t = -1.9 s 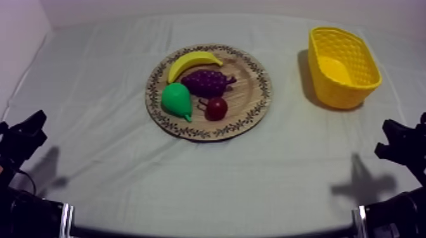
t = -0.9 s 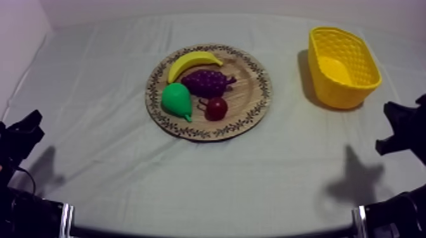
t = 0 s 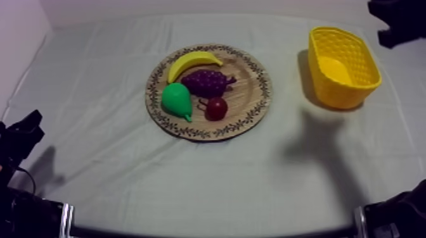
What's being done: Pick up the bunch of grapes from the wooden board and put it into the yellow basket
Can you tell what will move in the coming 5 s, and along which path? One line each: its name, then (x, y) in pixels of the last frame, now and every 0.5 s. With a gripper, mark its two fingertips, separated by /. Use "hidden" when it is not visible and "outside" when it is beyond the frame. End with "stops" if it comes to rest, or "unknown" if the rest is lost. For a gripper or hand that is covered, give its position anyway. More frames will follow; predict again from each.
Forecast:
robot's right gripper: (375, 10)/(375, 10) outside outside outside outside outside (223, 3)/(223, 2) (212, 24)/outside (204, 46)/(227, 7) (200, 70)/(220, 33) (194, 88)/(212, 54)

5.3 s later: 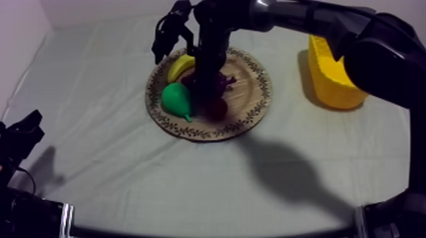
purple bunch of grapes: (207, 84) (207, 84) (208, 83) (219, 66) (273, 28) (337, 17) (352, 36) (337, 57) (331, 71) (337, 77) (337, 77)
robot's right gripper: (195, 94)/(213, 62) (197, 98)/(215, 68) (201, 95)/(214, 73) (208, 88)/(221, 65) (254, 36)/(273, 18) (330, 14)/(356, 8) (336, 32)/(362, 33) (324, 59)/(350, 59) (327, 55)/(362, 53) (354, 66)/(377, 63) (373, 117)/(376, 116)

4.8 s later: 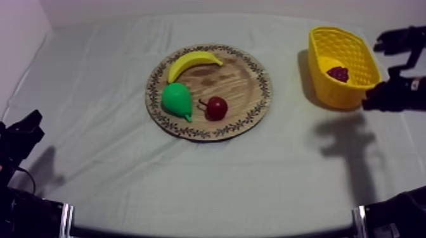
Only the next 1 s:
robot's right gripper: (367, 96)/(377, 94) (376, 140)/(377, 140) (389, 125)/(389, 125)

